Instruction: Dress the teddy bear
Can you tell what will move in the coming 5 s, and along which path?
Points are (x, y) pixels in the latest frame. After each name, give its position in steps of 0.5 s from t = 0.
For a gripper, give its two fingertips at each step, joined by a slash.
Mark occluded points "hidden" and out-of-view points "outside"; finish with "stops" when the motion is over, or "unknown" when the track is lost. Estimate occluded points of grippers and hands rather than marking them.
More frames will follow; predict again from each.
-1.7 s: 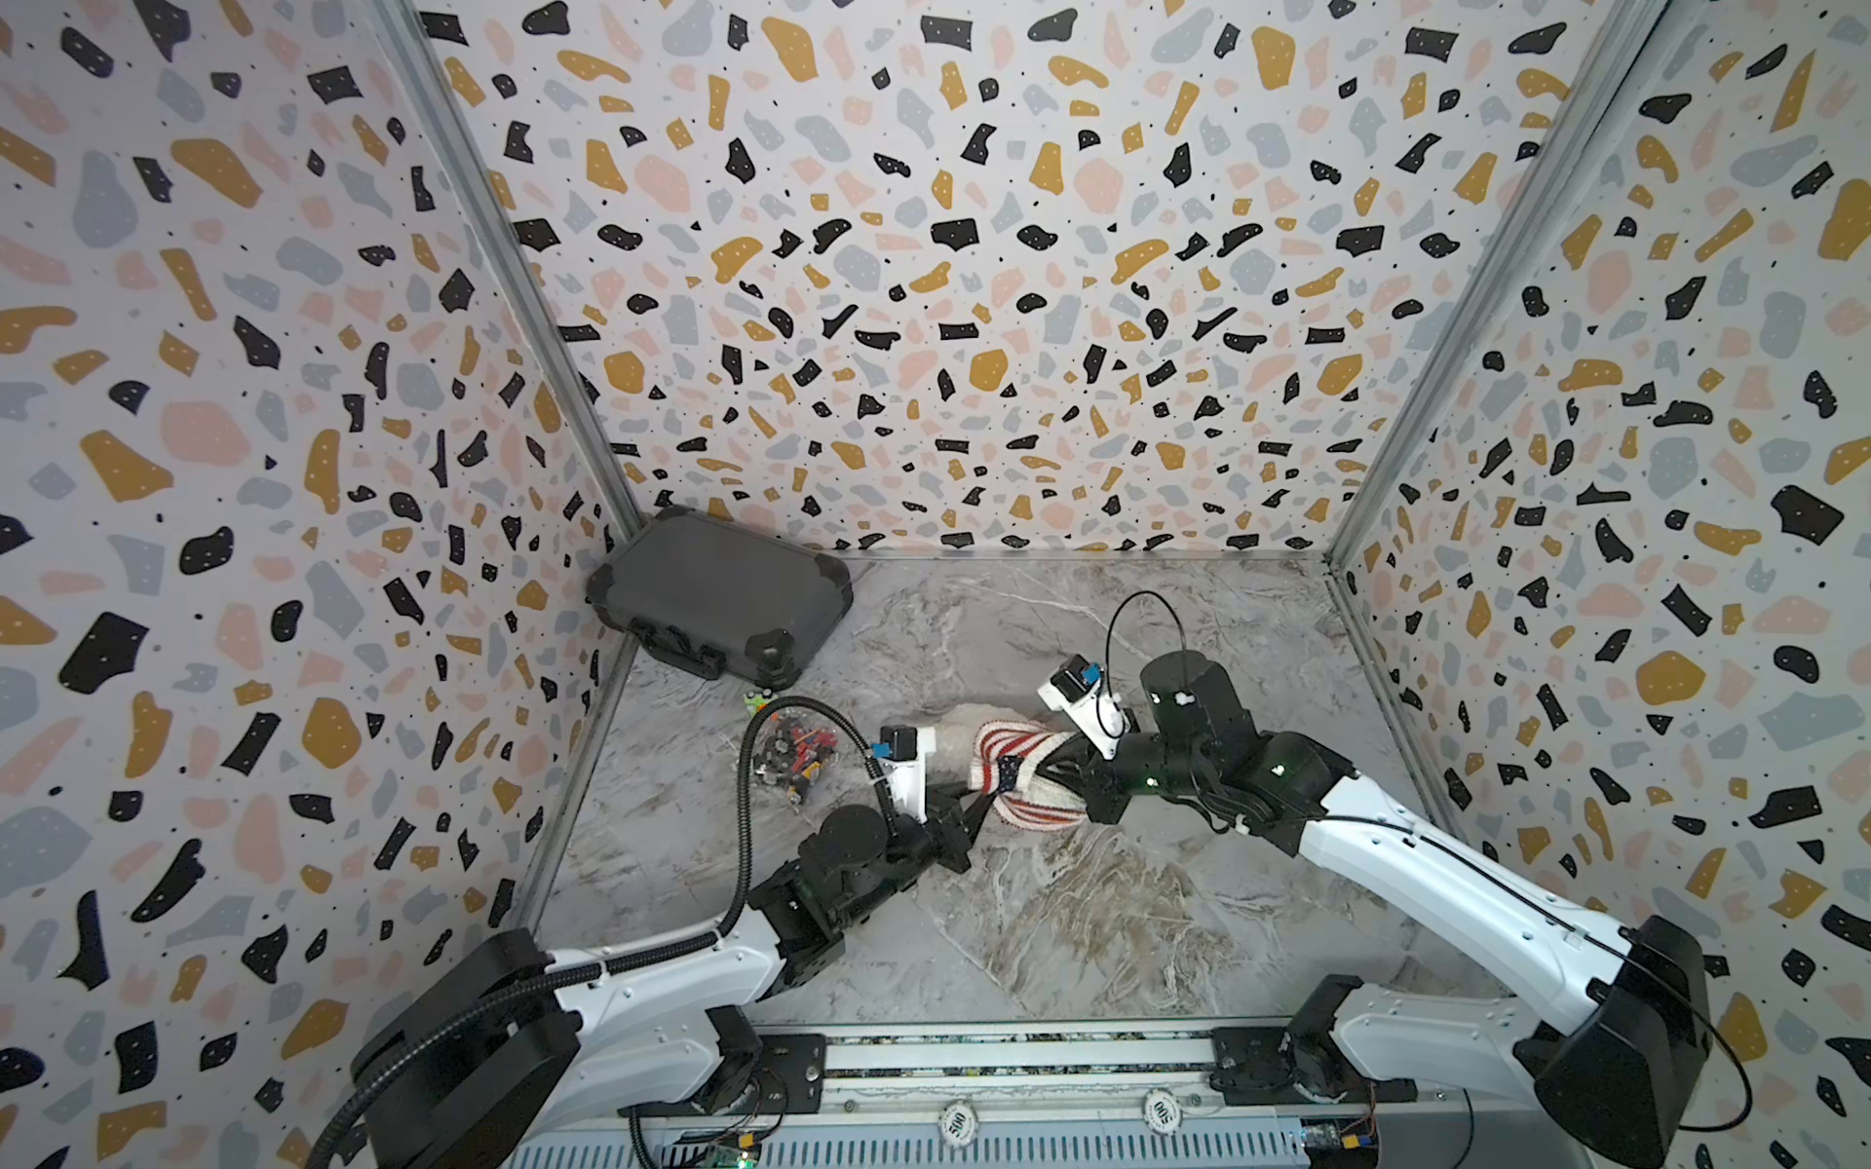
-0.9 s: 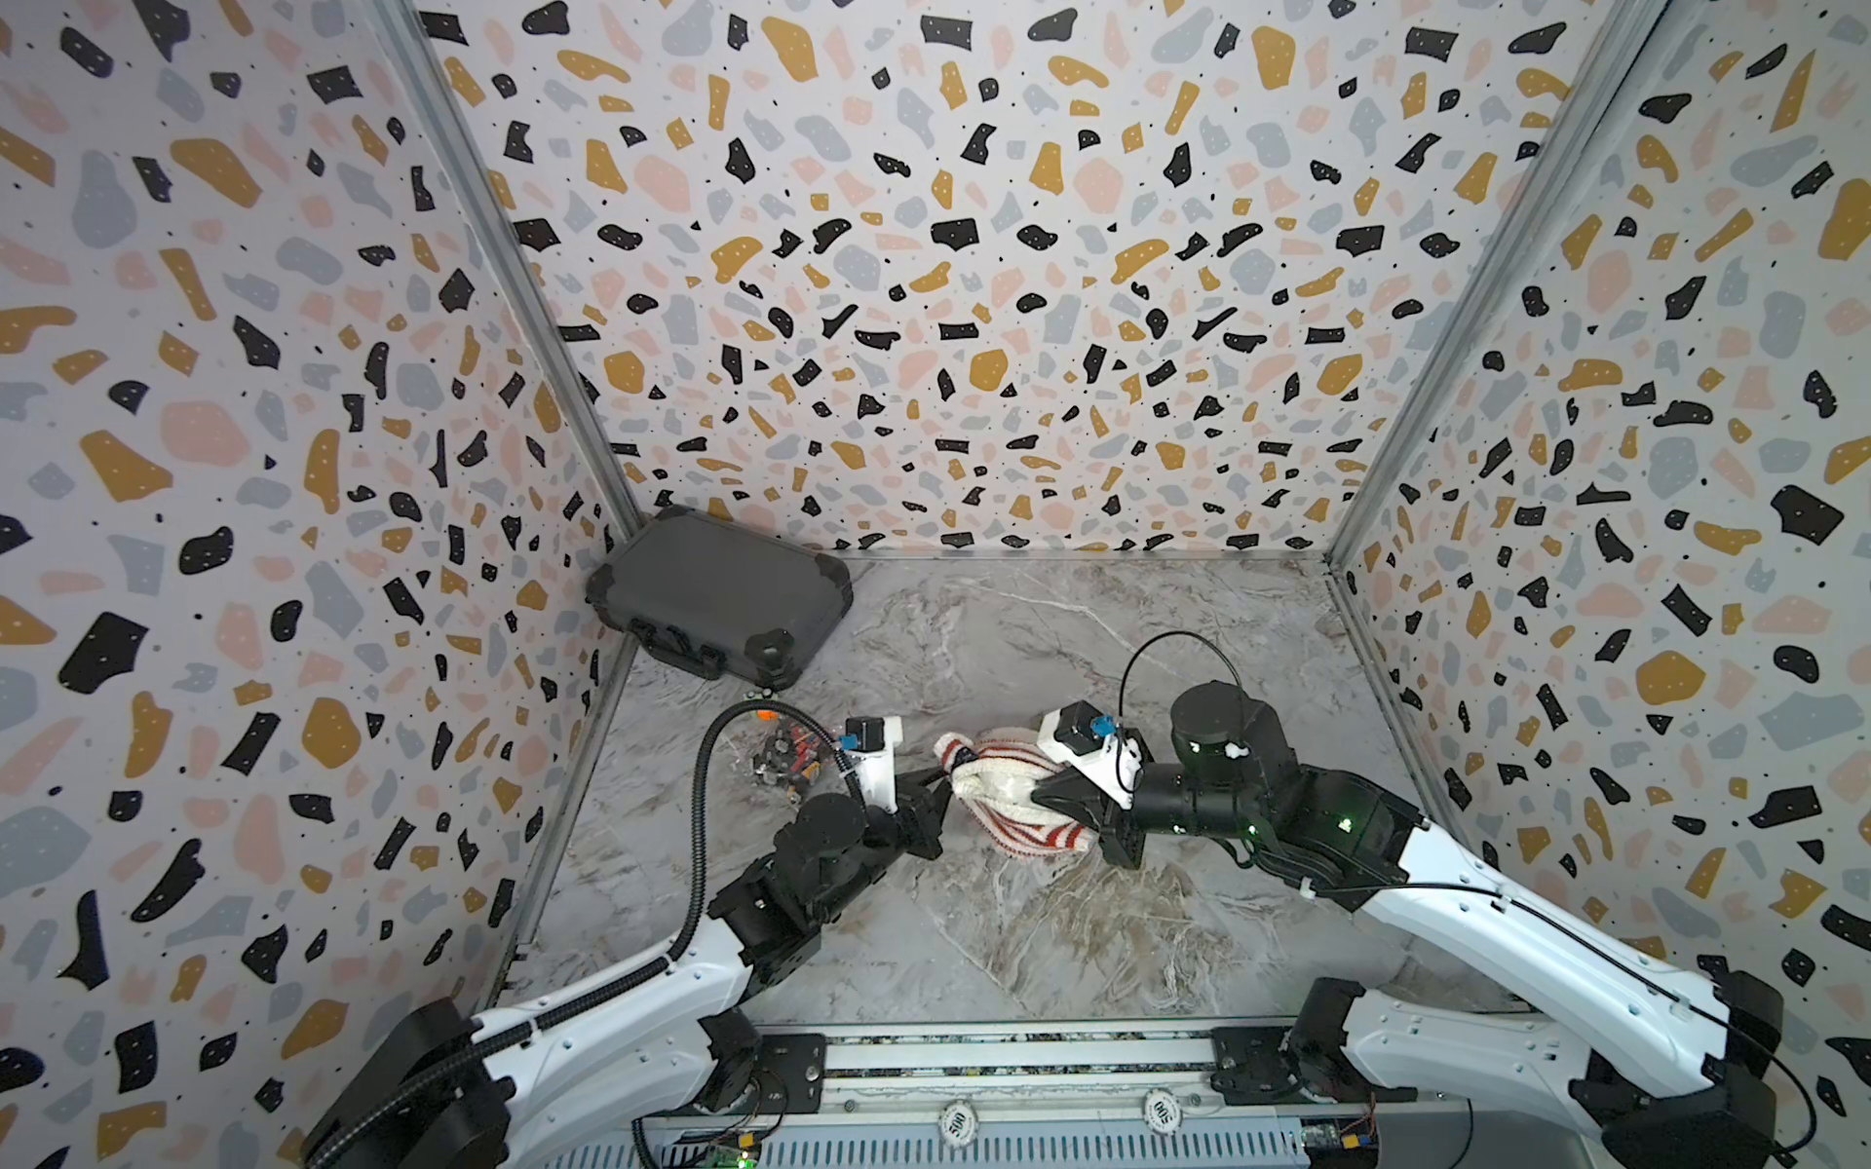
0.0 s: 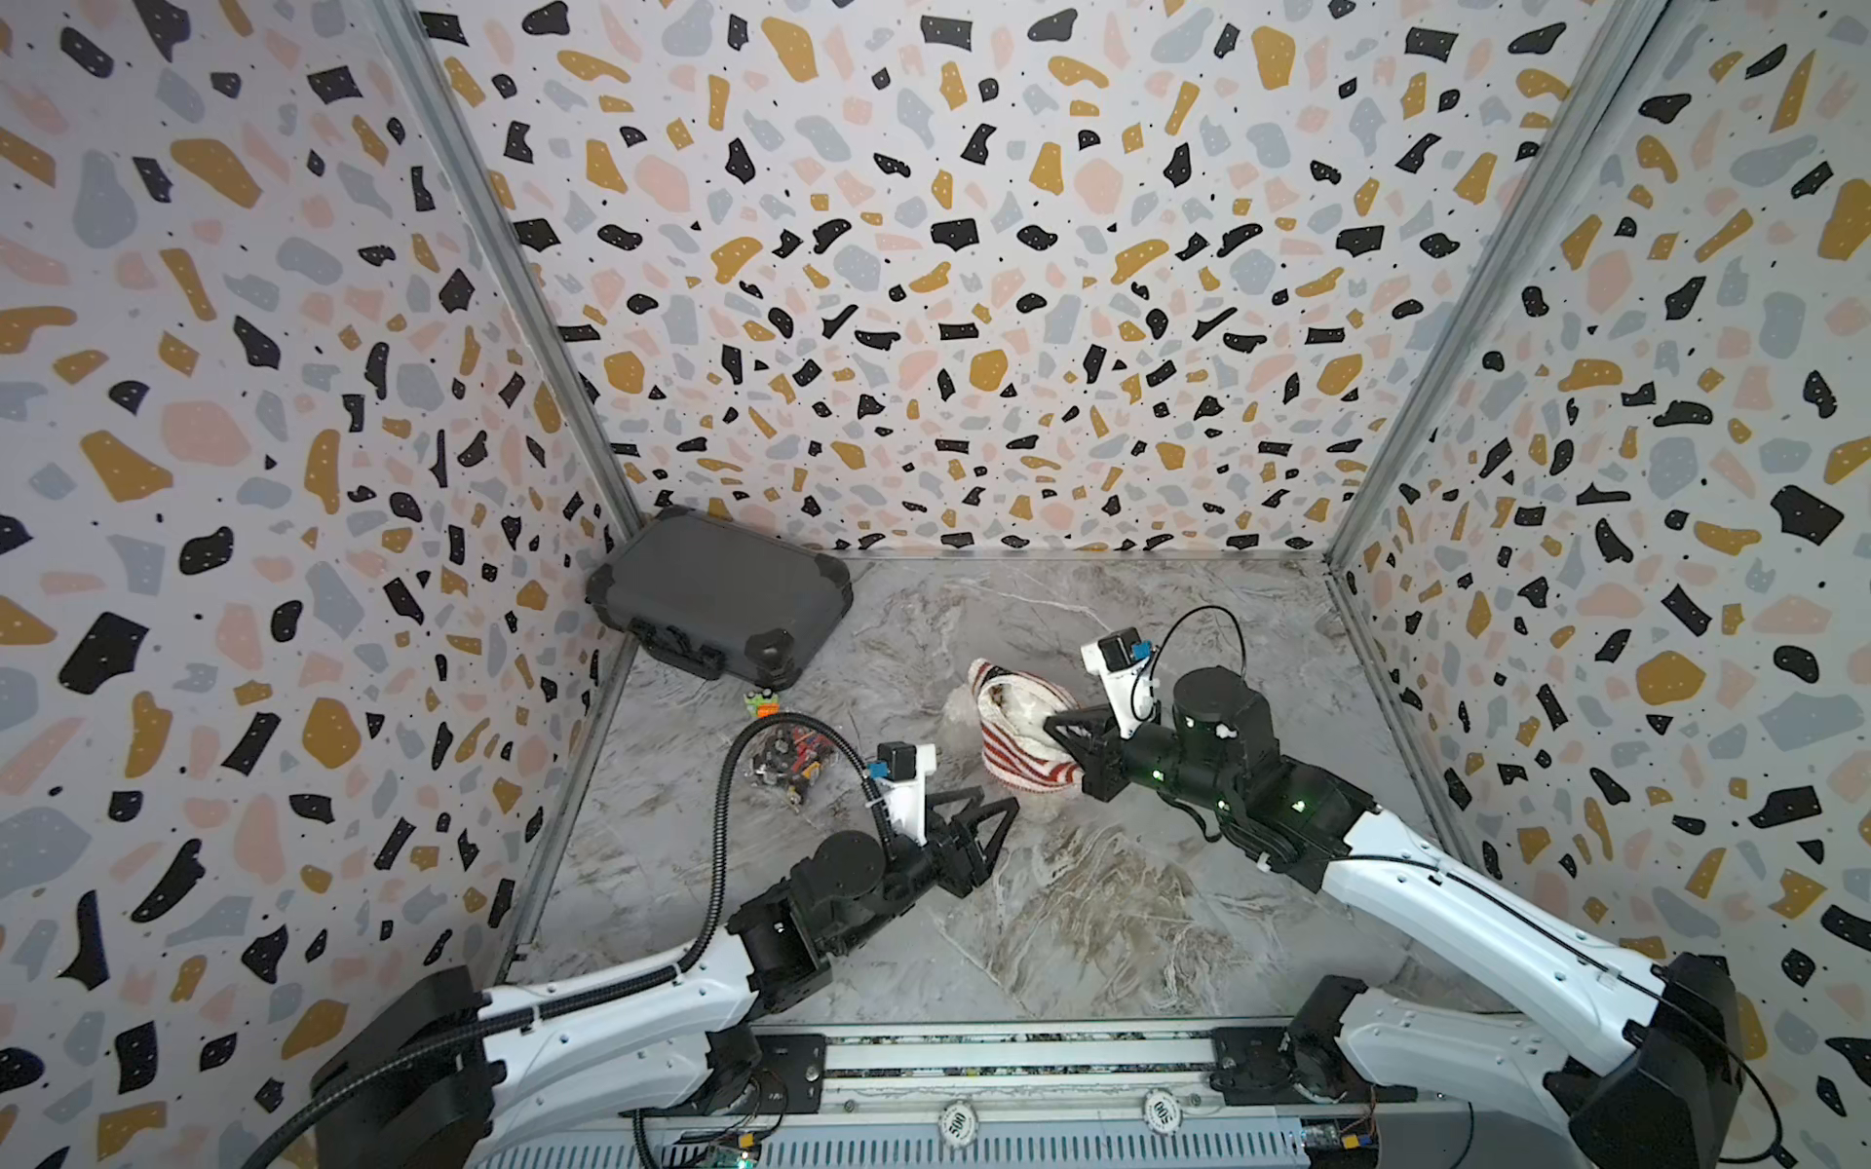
robot's left gripper: (982, 790)/(1014, 802) (1013, 779)/(1038, 781) (1040, 770)/(1054, 767) (1064, 778)/(1064, 778) (1078, 796)/(1079, 796) (1095, 812)/(1098, 812) (1069, 817)/(1078, 818) (1069, 797)/(1076, 795) (1083, 800)/(1084, 799) (1098, 798)/(1098, 798) (1107, 819)/(1107, 819)

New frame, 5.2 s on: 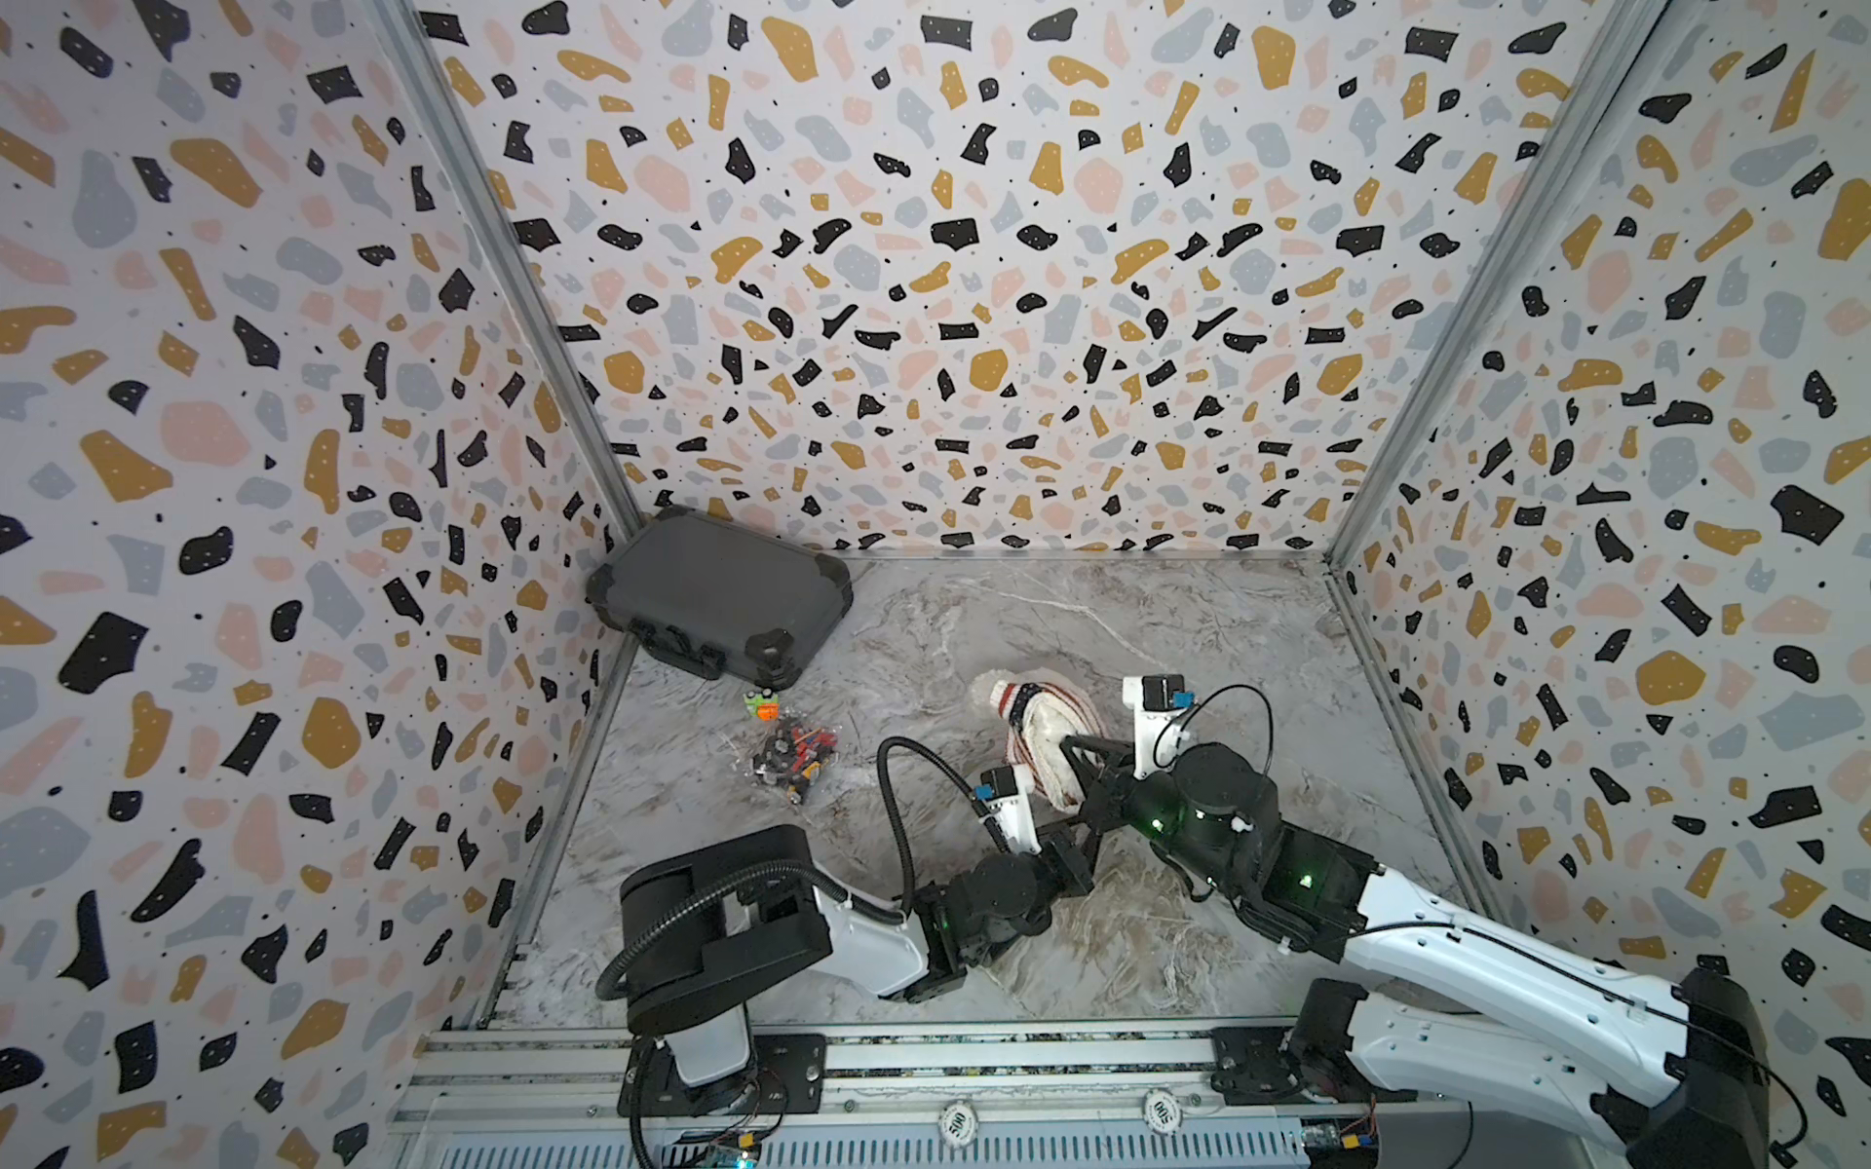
white teddy bear: (1044, 719) (1064, 725) (1061, 731) (1053, 730) (1059, 726) (1065, 727) (1032, 757) (1011, 772) (1009, 763) (1009, 757) (1019, 751)
red and white striped sweater: (1049, 736) (1067, 742) (1064, 748) (1060, 750) (1071, 745) (1079, 740) (1050, 769) (1020, 792) (1023, 792) (1026, 798) (1039, 777)
robot's left gripper: (1107, 818)/(1107, 818) (1100, 818)/(1101, 818) (1081, 813)/(1081, 813) (1059, 802)/(1059, 802) (1061, 812)/(1081, 815) (1032, 817)/(1064, 827) (958, 767)/(1002, 784) (966, 759)/(1020, 776) (1001, 770)/(1007, 772) (1001, 771)/(1012, 776) (951, 754)/(982, 771)
robot's right gripper: (1062, 741)/(1063, 741) (1069, 750)/(1071, 750) (1074, 751)/(1075, 751) (1074, 753)/(1076, 752) (1089, 728)/(1090, 728) (1093, 724)/(1094, 723) (1054, 760)/(1055, 758) (1035, 785)/(1035, 784) (1036, 790)/(1036, 789) (1028, 796)/(1029, 794) (1070, 720)/(1071, 718)

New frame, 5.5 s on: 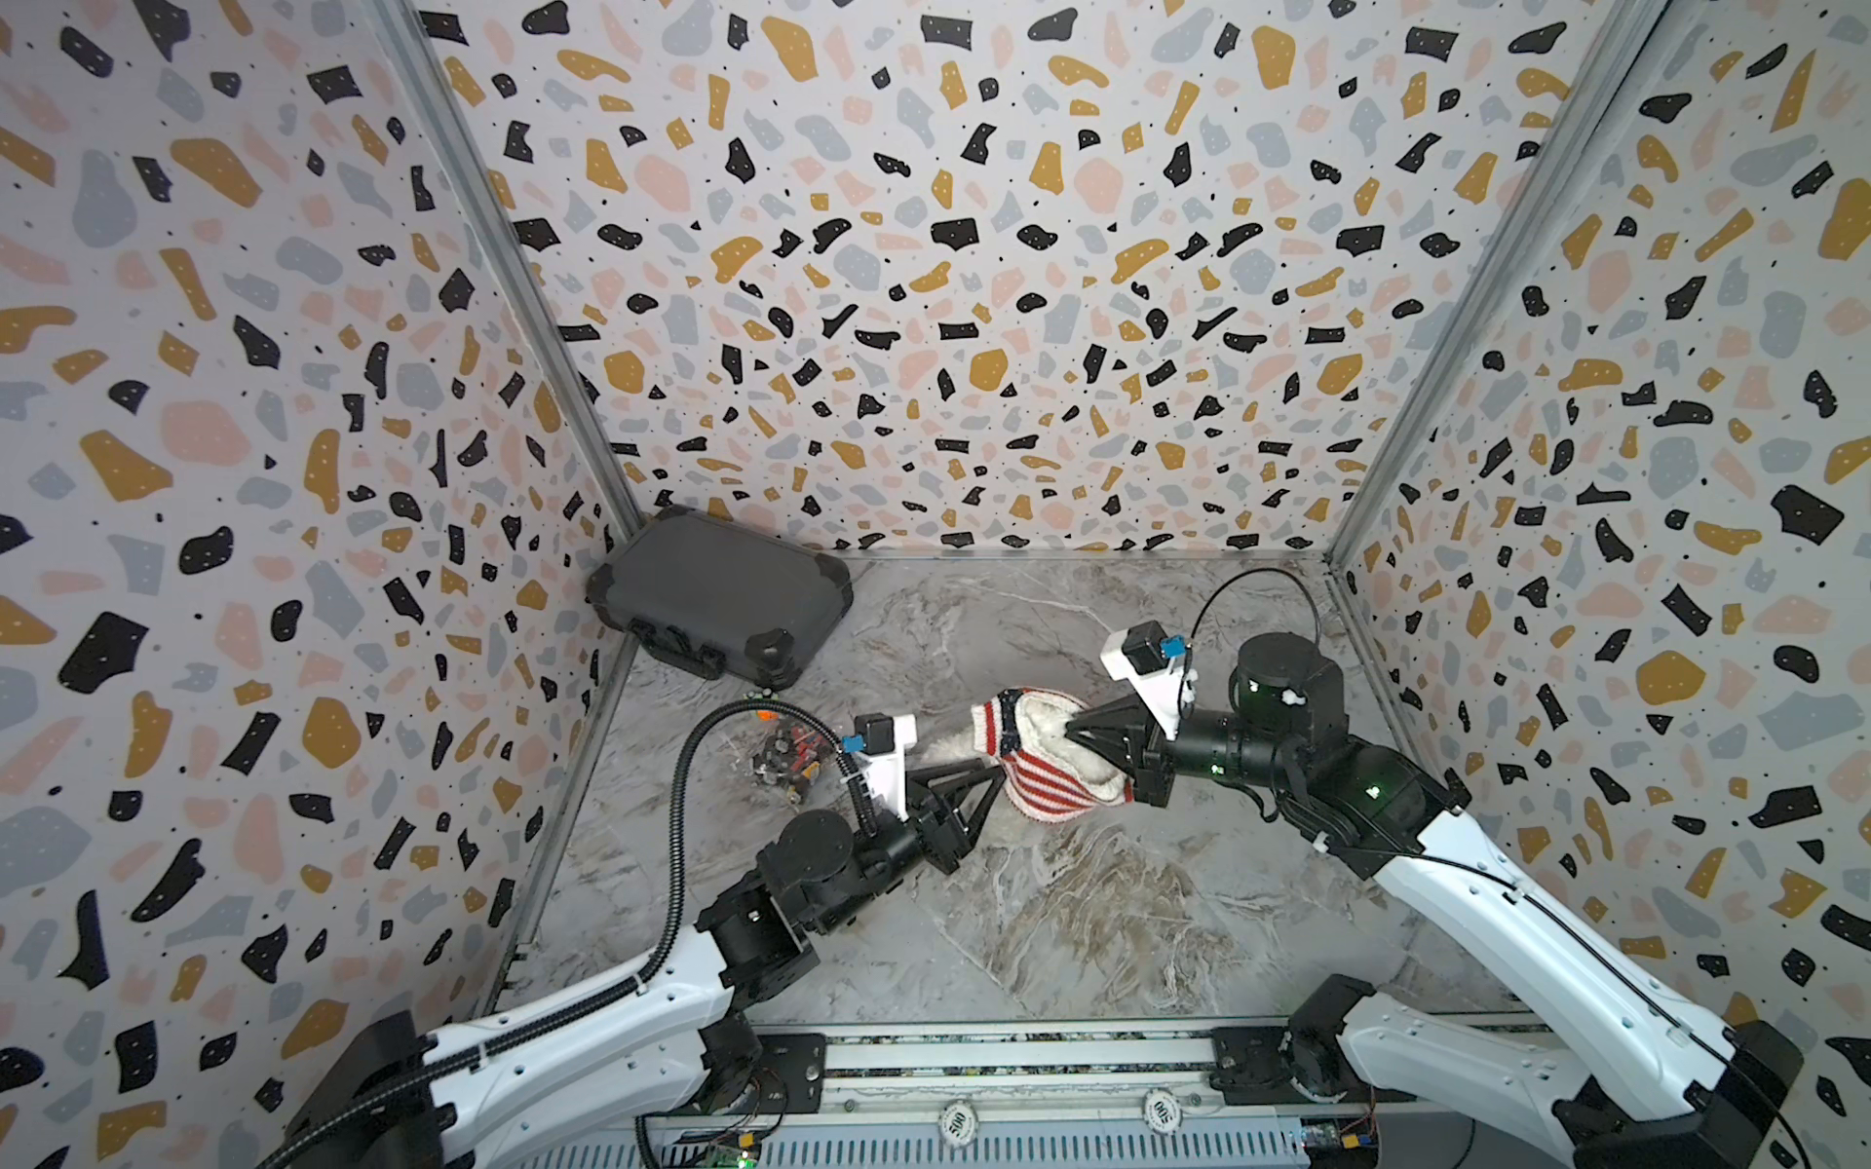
white teddy bear: (1029, 745) (1030, 747) (1033, 751) (1037, 751) (1049, 738) (1061, 725) (1082, 727) (1090, 728) (1086, 735) stops
red and white striped sweater: (1052, 757) (1052, 755) (1051, 759) (1052, 761) (1062, 752) (1073, 742) (1098, 742) (1110, 746) (1107, 755) (1104, 763) (1097, 770)
robot's left gripper: (984, 764)/(1003, 773) (1001, 757)/(1015, 763) (1001, 754)/(1002, 754) (998, 773)/(999, 773) (991, 758)/(1019, 765) (997, 789)/(1034, 801) (1068, 810)/(1094, 816) (1105, 809)/(1115, 810) (1134, 823)/(1134, 823) (1113, 834)/(1113, 834) (1070, 824)/(1071, 824)
robot's right gripper: (1062, 728)/(1062, 726) (1059, 729)/(1060, 728) (1062, 732)/(1063, 731) (1064, 739)/(1065, 738) (1072, 723)/(1073, 722) (1106, 733)/(1107, 733) (1146, 739)/(1146, 739) (1146, 745)/(1146, 746) (1147, 746)/(1148, 747) (1146, 754)/(1147, 755) (1138, 768)/(1139, 768)

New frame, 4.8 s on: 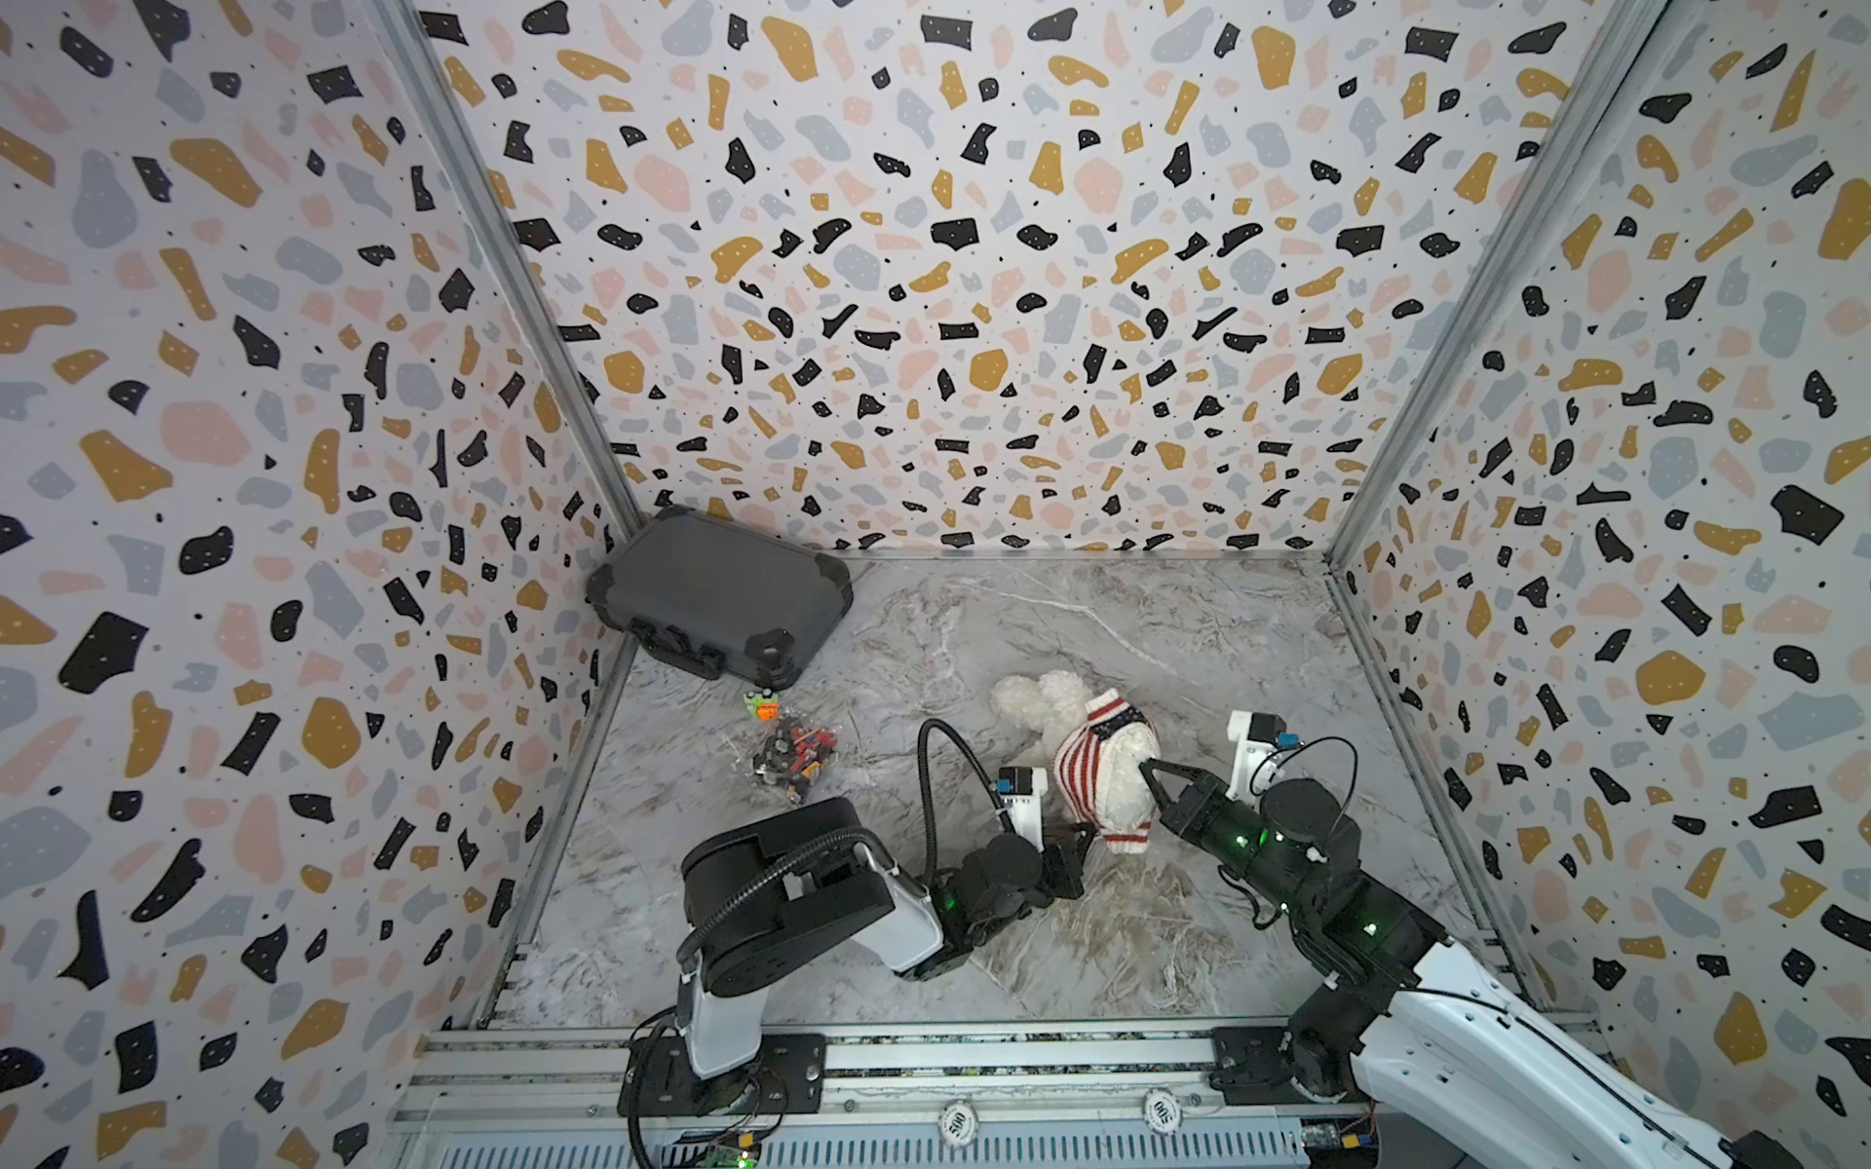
white teddy bear: (1090, 745) (1085, 745) (1086, 738) (1079, 735) (1053, 748) (1034, 768) (1039, 775) (1045, 783) (1051, 797) (1042, 801) (1036, 788)
red and white striped sweater: (1102, 769) (1090, 772) (1094, 761) (1092, 754) (1073, 766) (1055, 785) (1055, 791) (1055, 796) (1050, 800) (1041, 803) (1041, 785)
robot's left gripper: (1092, 829)/(1092, 829) (1054, 813)/(1054, 813) (1050, 809)/(1055, 809) (1030, 842)/(1060, 849) (982, 768)/(1011, 774) (976, 771)/(1004, 777) (989, 770)/(1020, 780) (1009, 758)/(1010, 758) (965, 741)/(965, 741) (947, 755)/(947, 755) (905, 742)/(952, 749)
robot's right gripper: (1145, 762)/(1146, 763) (1137, 769)/(1137, 770) (1139, 765)/(1139, 766) (1114, 731)/(1115, 731) (1101, 758)/(1101, 756) (1075, 784)/(1076, 782) (1072, 790)/(1072, 788) (1071, 797)/(1072, 795) (1076, 807)/(1076, 805) (1080, 827)/(1080, 825) (1080, 763)/(1080, 761)

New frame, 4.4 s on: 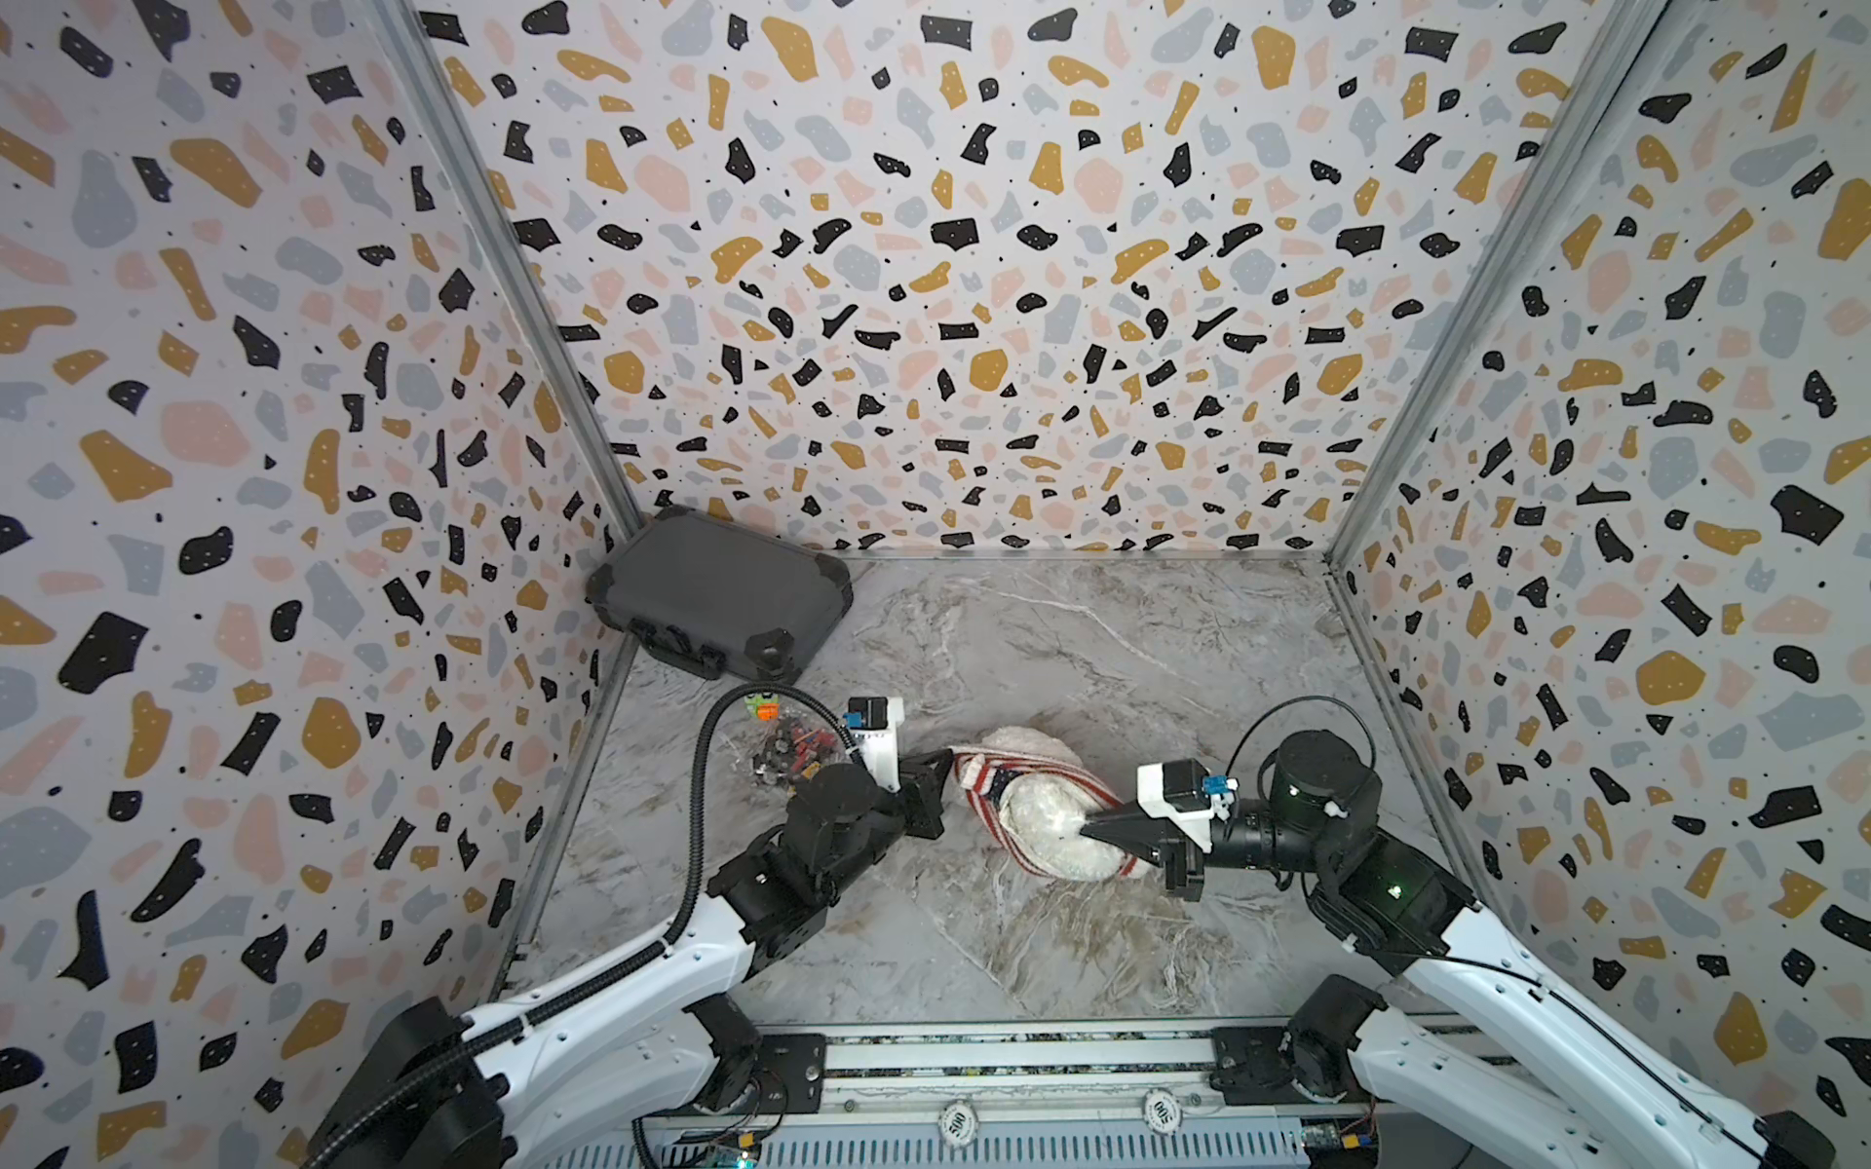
white teddy bear: (1044, 804) (1037, 791) (1034, 777) (1047, 760) stops
red and white striped sweater: (1041, 807) (1041, 789) (1044, 773) (1061, 766) (1066, 764) (1070, 763) (1066, 766) (1061, 769) stops
robot's left gripper: (947, 753)/(948, 753) (920, 746)/(954, 750) (918, 784)/(960, 797) (1003, 826)/(1036, 835) (1062, 808)/(1083, 810) (1083, 815)/(1083, 815) (1050, 819)/(1050, 819) (1020, 816)/(1020, 816) (1000, 811)/(1000, 811) (986, 808)/(987, 808) (1000, 819)/(1000, 819)
robot's right gripper: (1077, 830)/(1077, 828) (1083, 779)/(1084, 777) (1075, 733)/(1076, 733) (1100, 740)/(1102, 741) (1107, 742)/(1108, 743) (1109, 743)/(1109, 744) (1111, 751)/(1111, 752) (1116, 765)/(1117, 766) (1129, 764)/(1130, 765) (1145, 756)/(1145, 756) (1129, 755)/(1129, 755)

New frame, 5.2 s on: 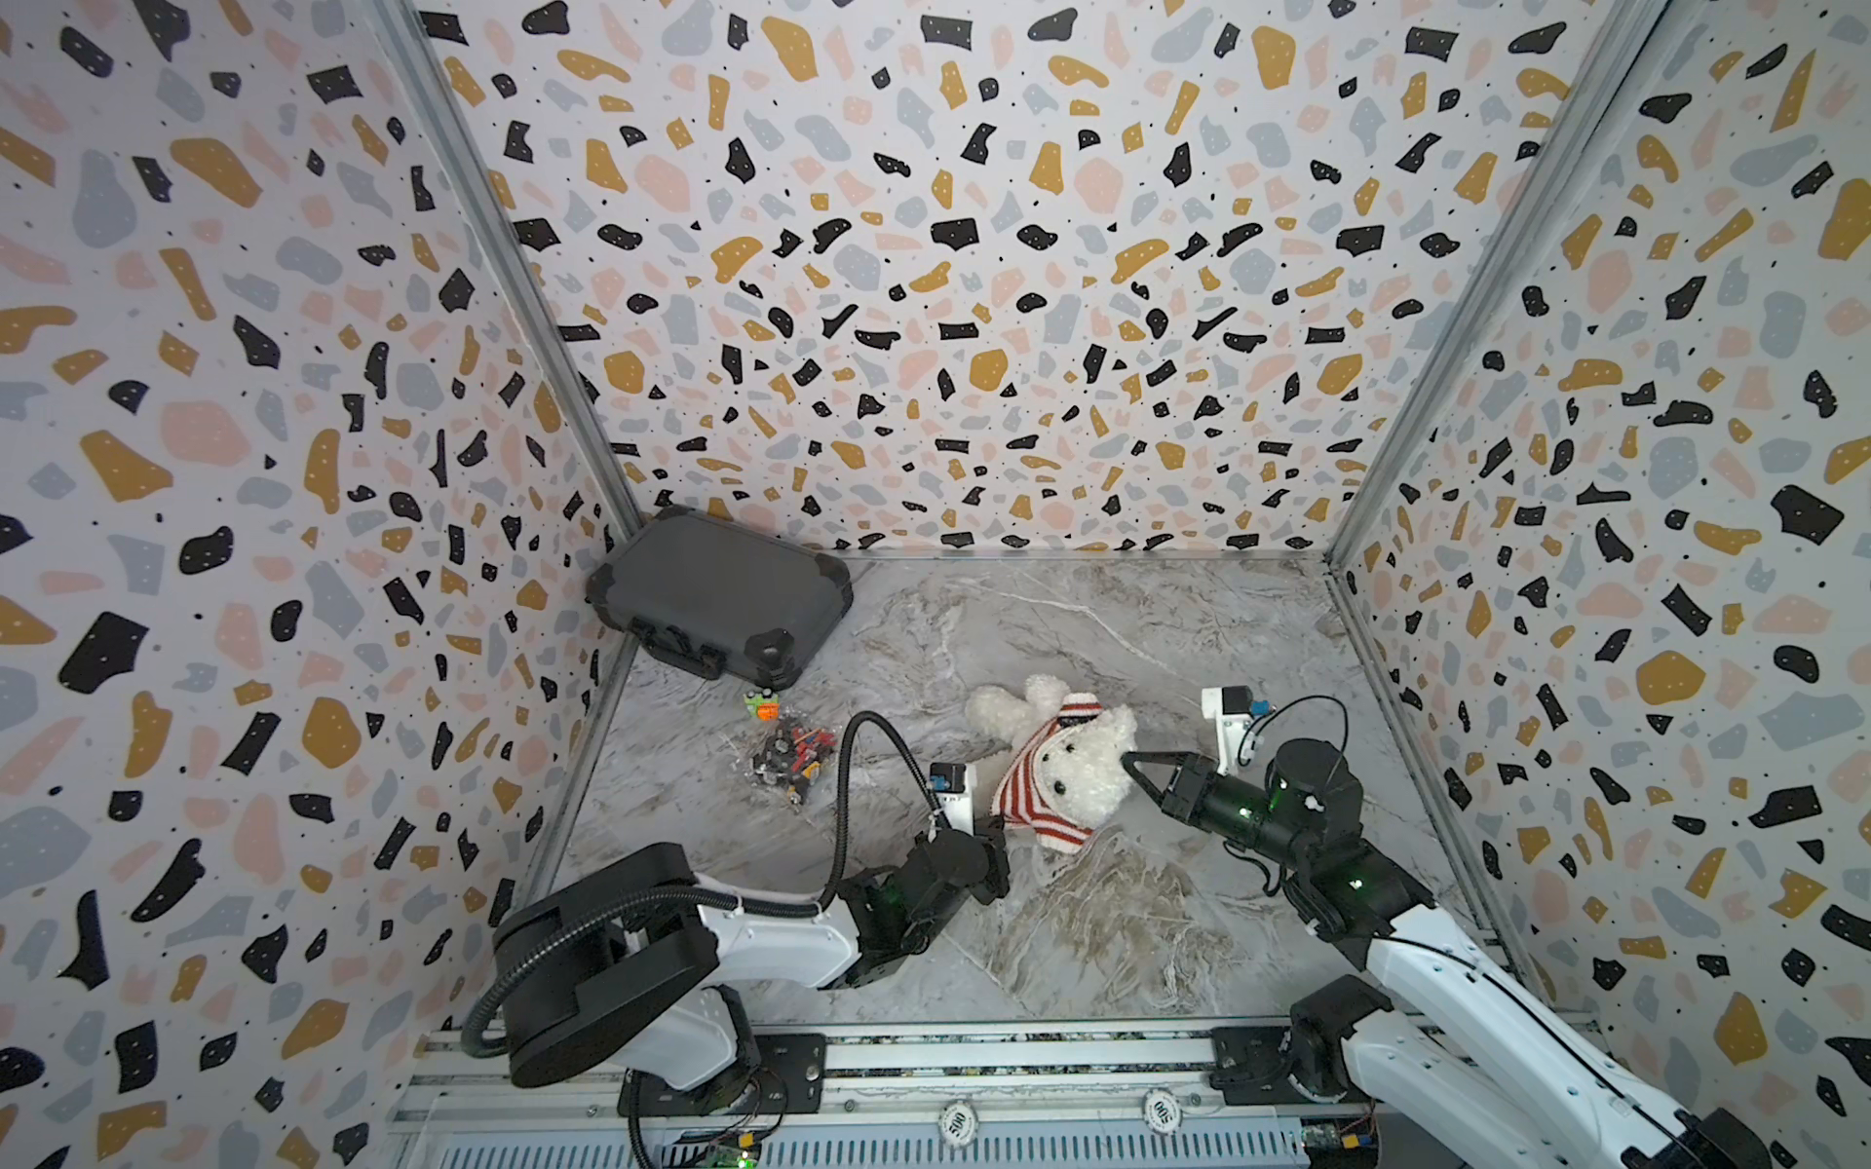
white teddy bear: (1055, 754) (1032, 751) (1032, 757) (1021, 758) (1013, 764) (1010, 776) (1014, 789) (1020, 800) (1020, 796) (990, 807) (976, 804)
red and white striped sweater: (1047, 772) (1023, 763) (1025, 763) (1016, 759) (1006, 764) (1002, 776) (998, 788) (995, 797) (992, 793) (993, 806) (984, 808)
robot's left gripper: (999, 819)/(999, 819) (974, 812)/(974, 812) (974, 805)/(976, 805) (951, 809)/(992, 817) (904, 771)/(963, 779) (947, 778)/(965, 781) (939, 775)/(965, 782) (935, 771)/(963, 778) (954, 782)/(955, 783) stops
robot's right gripper: (1124, 756)/(1125, 757) (1108, 761)/(1109, 761) (1106, 754)/(1106, 754) (1088, 751)/(1088, 750) (1065, 785)/(1065, 784) (1062, 792)/(1062, 790) (1061, 792)/(1061, 790) (1062, 803)/(1062, 801) (1058, 789)/(1058, 788) (1039, 830)/(1051, 763) (1027, 873)/(1066, 798)

